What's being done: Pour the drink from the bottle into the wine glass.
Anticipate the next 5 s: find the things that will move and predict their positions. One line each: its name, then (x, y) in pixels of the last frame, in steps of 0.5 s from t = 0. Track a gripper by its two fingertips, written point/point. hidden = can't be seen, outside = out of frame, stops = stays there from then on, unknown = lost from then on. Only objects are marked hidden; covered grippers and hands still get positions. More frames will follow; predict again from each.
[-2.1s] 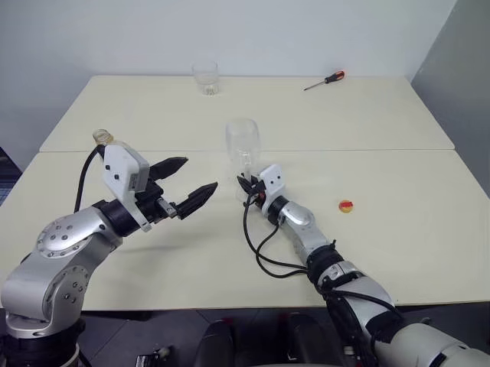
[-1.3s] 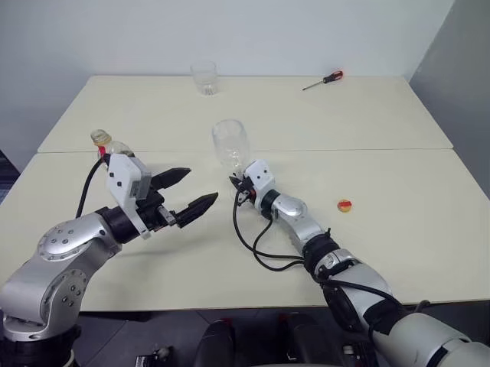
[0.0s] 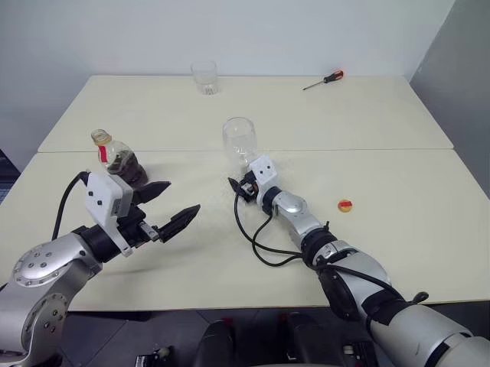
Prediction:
left gripper: (171, 183)/(201, 205) (172, 182)/(201, 204) (171, 180)/(201, 202) (147, 179)/(180, 193) (95, 174)/(135, 180) (84, 167)/(125, 168) (103, 163)/(140, 169) (113, 159)/(148, 165) (116, 152)/(151, 157) (119, 149)/(153, 155) (120, 149)/(153, 155)
right gripper: (243, 168)/(227, 177) (247, 164)/(224, 179) (260, 161)/(237, 177) (278, 180)/(261, 203) (276, 178)/(266, 212) (275, 164)/(263, 198) (276, 161)/(263, 193) (276, 159)/(262, 190) (276, 156)/(261, 185) stops

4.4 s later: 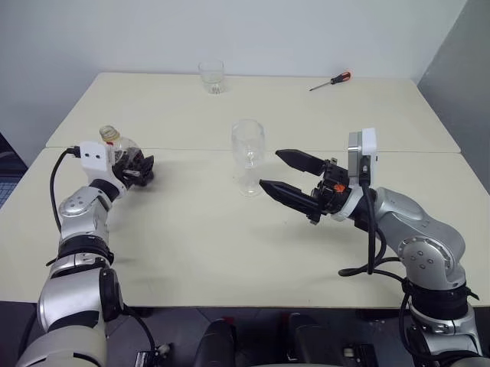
plastic bottle of dark drink: (128, 158) (128, 158) (131, 158) (140, 152) (164, 137) (204, 109) (214, 106) (214, 103) (213, 108) (213, 103) (213, 100)
left gripper: (119, 149)/(153, 155) (120, 149)/(155, 155) (121, 148)/(145, 152) (131, 142)/(155, 147) (157, 127)/(181, 135) (195, 102)/(214, 119) (204, 92)/(210, 119) (204, 89)/(207, 116) (205, 92)/(203, 119) (206, 87)/(201, 114) (206, 84)/(200, 110)
right gripper: (275, 152)/(259, 181) (276, 156)/(260, 185) (276, 158)/(260, 187) (276, 156)/(260, 185) (278, 150)/(263, 180) (290, 127)/(270, 155) (290, 119)/(268, 147) (286, 115)/(263, 142) (286, 112)/(262, 139) stops

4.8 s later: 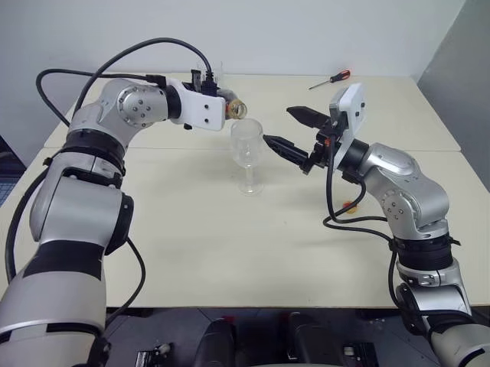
left gripper: (206, 85)/(201, 112) (207, 82)/(199, 108) (207, 78)/(197, 104) stops

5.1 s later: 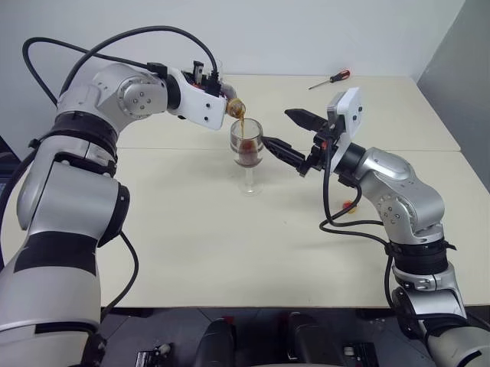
plastic bottle of dark drink: (210, 93) (210, 93) (211, 94) (211, 94) (218, 90) (226, 86) (188, 75) (151, 76) (128, 117) (119, 152) (118, 162)
left gripper: (207, 76)/(196, 101) (207, 74)/(196, 100) (209, 76)/(197, 102) (209, 76)/(197, 102) (212, 74)/(205, 101) (217, 71)/(216, 99) (180, 67)/(195, 81) (142, 71)/(170, 73) (119, 111)/(146, 112) (107, 144)/(132, 146) (105, 153)/(130, 155)
right gripper: (284, 112)/(260, 138) (284, 110)/(261, 137) (285, 110)/(261, 137) (285, 110)/(261, 136) (285, 110)/(261, 136) (285, 110)/(261, 136) (274, 124)/(254, 155) (265, 138)/(249, 173) (264, 149)/(250, 185) (263, 149)/(248, 185) (268, 159)/(254, 193)

